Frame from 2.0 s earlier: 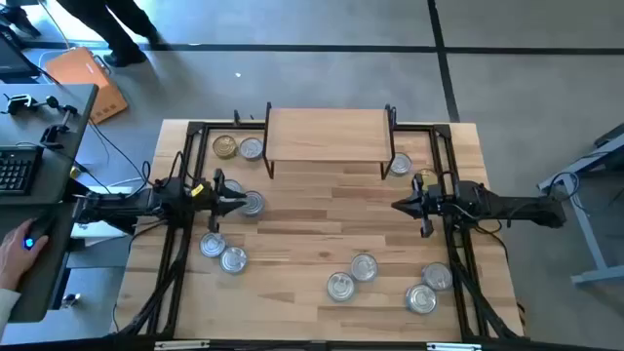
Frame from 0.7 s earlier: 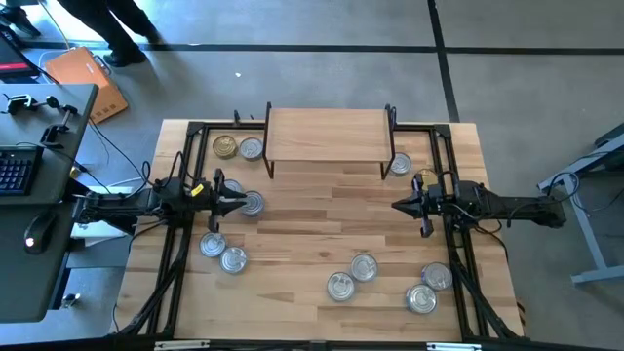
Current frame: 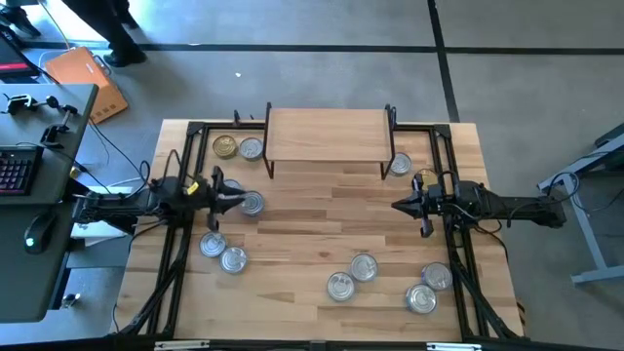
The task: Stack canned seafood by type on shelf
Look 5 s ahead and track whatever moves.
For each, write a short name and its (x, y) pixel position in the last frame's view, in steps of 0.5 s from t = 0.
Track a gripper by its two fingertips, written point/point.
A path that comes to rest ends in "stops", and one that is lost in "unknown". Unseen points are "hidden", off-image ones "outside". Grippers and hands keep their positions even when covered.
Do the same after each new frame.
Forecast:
silver can: (252, 204) (252, 204) (252, 204) (252, 204) (252, 202) (256, 199) (265, 204) (270, 206) stops
robot's left gripper: (246, 193)/(246, 198) (247, 211)/(246, 216) (259, 224)/(259, 224) (260, 209)/(261, 215) (257, 205)/(260, 216) (259, 206)/(260, 210) (268, 218)/(268, 218) (274, 219)/(274, 219) (277, 220)/(277, 220) (280, 214)/(281, 222) (275, 213)/(275, 218)

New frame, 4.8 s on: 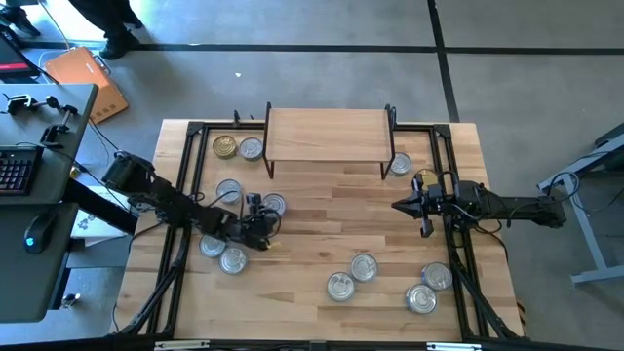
silver can: (273, 206) (273, 203) (279, 209) (288, 176) (297, 144) (288, 120) (285, 117) stops
robot's left gripper: (276, 212)/(277, 220) (276, 214)/(276, 214) (282, 221)/(282, 221) (298, 218)/(298, 218) (300, 154)/(300, 154) (290, 129)/(290, 129) (287, 123)/(287, 124) (285, 116)/(286, 122) (278, 112)/(280, 119) (272, 147)/(274, 154) (275, 183)/(276, 190)

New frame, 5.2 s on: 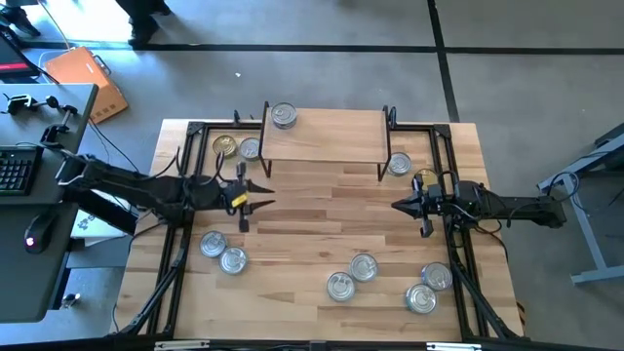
silver can: (364, 267) (364, 267) (364, 267) (364, 267) (364, 267) (363, 266) (360, 262) (357, 257) (350, 254) (337, 247) (328, 219)
robot's right gripper: (392, 205)/(392, 205) (403, 201)/(403, 201) (389, 218)/(389, 218) (365, 232)/(364, 227) (356, 279)/(352, 265) (359, 288)/(357, 276) (357, 277)/(356, 273) (356, 270)/(356, 270) (348, 265)/(348, 265) (336, 258)/(336, 258) (324, 250)/(324, 250)

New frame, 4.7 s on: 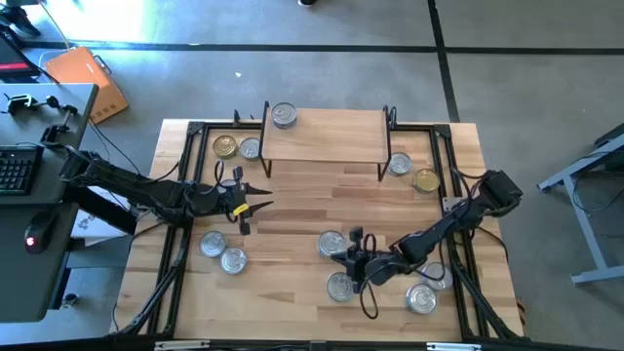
silver can: (331, 245) (326, 202) (321, 159) (321, 134) (326, 121) (327, 118) stops
robot's right gripper: (331, 257)/(331, 257) (315, 238)/(315, 238) (313, 174)/(313, 174) (321, 136)/(321, 136) (322, 130)/(322, 130) (322, 130)/(322, 127) (321, 129)/(323, 121) (335, 165)/(336, 157) (358, 254)/(357, 250) (392, 275)/(393, 271) (411, 311)/(412, 307)

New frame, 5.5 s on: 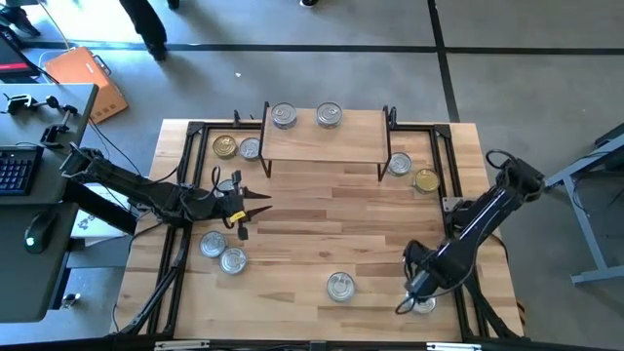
gold can: (425, 180) (425, 180) (425, 180) (425, 180) hidden (426, 180) (427, 180) hidden hidden hidden (335, 230)
robot's right gripper: (427, 270)/(429, 267) (433, 270)/(436, 266) (415, 248)/(418, 244) (406, 206)/(411, 196) (420, 201)/(421, 190) (422, 195)/(424, 185) (418, 193)/(419, 192) (413, 211)/(413, 211) (354, 236)/(354, 236) (335, 248)/(333, 238) (332, 246)/(331, 239)

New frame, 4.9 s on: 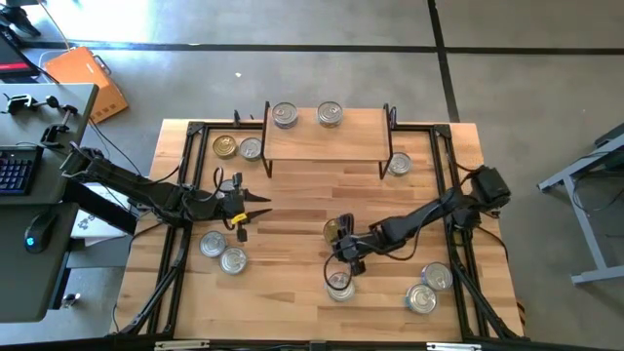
gold can: (336, 231) (331, 224) (328, 227) (324, 235) (324, 233) (327, 223) (331, 214) (346, 159) (361, 129) (369, 120) (369, 120)
robot's right gripper: (334, 250)/(332, 241) (334, 238)/(334, 237) (324, 240)/(324, 240) (320, 245)/(320, 245) (316, 248)/(316, 248) (316, 244)/(316, 244) (328, 224)/(328, 224) (340, 167)/(340, 167) (355, 134)/(355, 134) (361, 127)/(361, 127) (357, 129)/(360, 122)

